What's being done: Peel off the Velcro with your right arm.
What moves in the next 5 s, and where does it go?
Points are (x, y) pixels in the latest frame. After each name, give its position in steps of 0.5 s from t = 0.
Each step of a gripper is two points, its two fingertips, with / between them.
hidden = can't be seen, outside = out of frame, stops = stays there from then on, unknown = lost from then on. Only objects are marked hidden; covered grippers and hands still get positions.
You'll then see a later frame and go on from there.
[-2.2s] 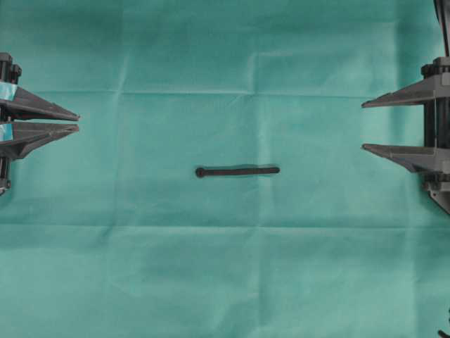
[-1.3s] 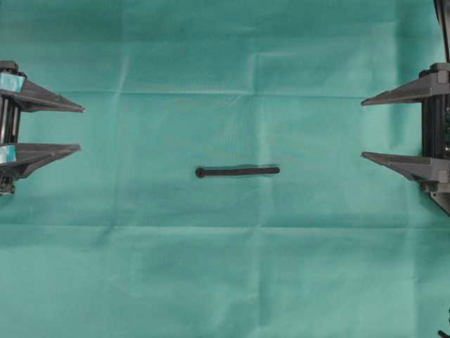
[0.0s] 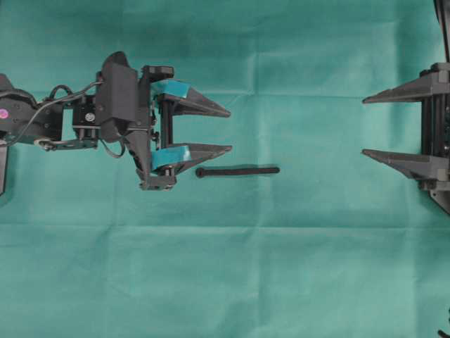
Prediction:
black Velcro strap: (237, 171) (237, 171) (237, 171) (237, 171) (237, 171) (237, 171) (238, 168) (242, 165) (240, 151) (237, 139) (234, 131)
robot's left gripper: (233, 113)/(234, 154) (232, 127)/(232, 165) (230, 137)/(230, 173) (238, 149)/(238, 182) (239, 157)/(240, 187) (240, 160)/(241, 189) (238, 174)/(238, 178) (245, 168)/(245, 173) (240, 154)/(240, 159) (233, 141)/(233, 147) (228, 131)/(228, 137)
robot's right gripper: (372, 156)/(370, 99) (372, 157)/(370, 99) (372, 157)/(370, 99) (372, 157)/(370, 99) (372, 157)/(370, 99) (372, 157)/(370, 99) (372, 157)/(370, 99) (374, 157)/(372, 99) (382, 151)/(382, 85) (367, 150)/(369, 82) (337, 139)/(346, 75)

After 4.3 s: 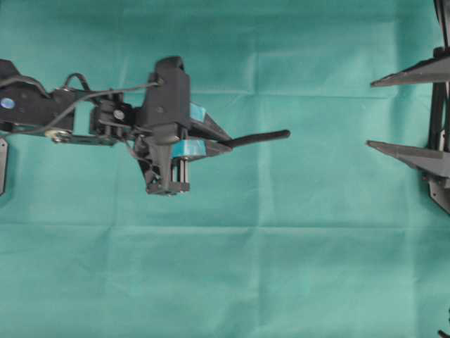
black Velcro strap: (238, 142) (235, 134) (233, 126) (229, 122) (226, 121) (223, 120) stops
robot's left gripper: (236, 146)/(236, 151) (229, 134)/(229, 140) (227, 130)/(228, 134) (224, 129)/(224, 134) (222, 128)/(222, 132) (217, 126)/(218, 130) stops
robot's right gripper: (377, 150)/(378, 81) (351, 142)/(358, 76) (319, 134)/(327, 73) (303, 134)/(310, 75) (282, 136)/(287, 78) (271, 136)/(274, 78) (266, 137)/(269, 79) (267, 126)/(269, 92) (266, 122)/(267, 100) (266, 116)/(267, 103) (265, 116)/(266, 103)

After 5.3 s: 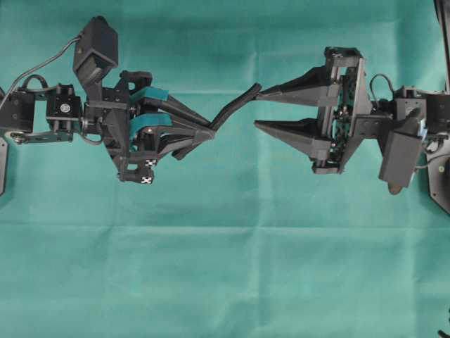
black Velcro strap: (219, 119) (220, 119) (220, 120) (220, 120) (220, 120) (218, 127) (216, 134) (214, 141) (212, 144) (212, 144) (218, 141)
robot's right gripper: (263, 117)/(264, 105) (265, 104)/(265, 104) (266, 106)/(266, 106) (257, 120)/(257, 120) (240, 132)/(240, 132) (228, 154)/(228, 154) (222, 164)/(222, 164) (218, 178)/(218, 178) (223, 195)/(223, 195) (223, 194)/(223, 194) (232, 192)/(231, 188)

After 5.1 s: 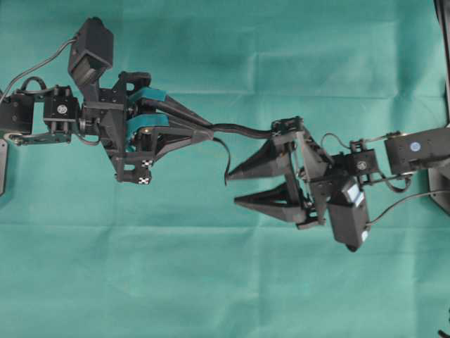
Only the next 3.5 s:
black Velcro strap: (219, 140) (210, 129) (200, 133) (197, 139) (191, 147) (186, 152) (186, 156) (185, 158)
robot's left gripper: (214, 124)/(214, 129) (194, 123)/(194, 127) (186, 125)/(186, 129) (185, 134)/(185, 140) (178, 143)/(178, 149) (178, 150)/(178, 155) (179, 152)/(179, 157) (185, 157)/(185, 162)
robot's right gripper: (238, 196)/(233, 181) (262, 192)/(257, 172) (276, 180)/(273, 159) (277, 155)/(277, 132) (281, 145)/(282, 123) (286, 147)/(286, 126) (292, 150)/(292, 129) (293, 149)/(294, 128)

